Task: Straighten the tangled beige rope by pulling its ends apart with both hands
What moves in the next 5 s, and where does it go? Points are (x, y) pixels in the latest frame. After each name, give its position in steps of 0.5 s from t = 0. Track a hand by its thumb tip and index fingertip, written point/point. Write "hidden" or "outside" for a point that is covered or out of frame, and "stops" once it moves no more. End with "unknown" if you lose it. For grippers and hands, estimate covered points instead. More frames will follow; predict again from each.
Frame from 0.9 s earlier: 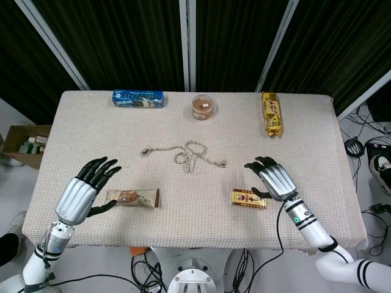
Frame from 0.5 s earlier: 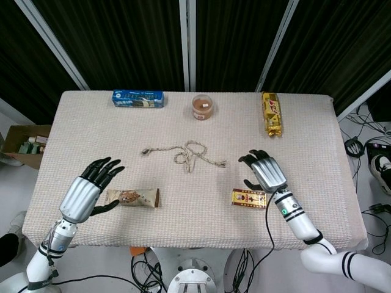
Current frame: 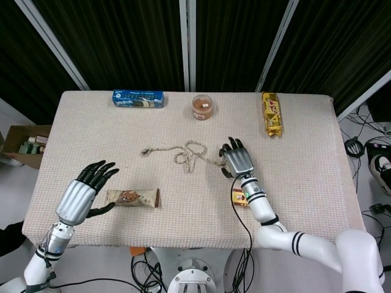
beige rope: (187, 154) (187, 154) (187, 154) (188, 153) (193, 154) (197, 155) (197, 155) (198, 155) (199, 155) (200, 155) (197, 153)
left robot hand: (115, 204)/(119, 170) (115, 204)/(120, 170) (115, 204)/(119, 170) (114, 196)/(118, 165) (135, 165)/(139, 148) (161, 156)/(163, 144) (165, 153)/(165, 146) (164, 152)/(165, 146) (160, 150)/(161, 146) (137, 151)/(137, 147) (102, 157)/(101, 153)
right robot hand: (222, 169)/(220, 155) (213, 165)/(212, 158) (211, 163)/(212, 158) (218, 157)/(218, 152) (237, 145)/(236, 139) (246, 141)/(246, 136) (246, 140)/(247, 136) (247, 141)/(248, 136) (250, 141)/(251, 136) (268, 141)/(269, 137) (289, 147)/(292, 143)

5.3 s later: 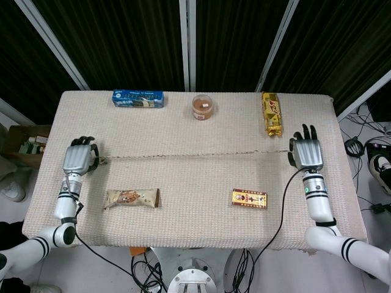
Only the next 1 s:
left robot hand: (98, 159)/(98, 155) (103, 158)/(103, 151) (98, 158)/(96, 139)
right robot hand: (289, 153)/(291, 149) (283, 157)/(284, 152) (293, 159)/(295, 140)

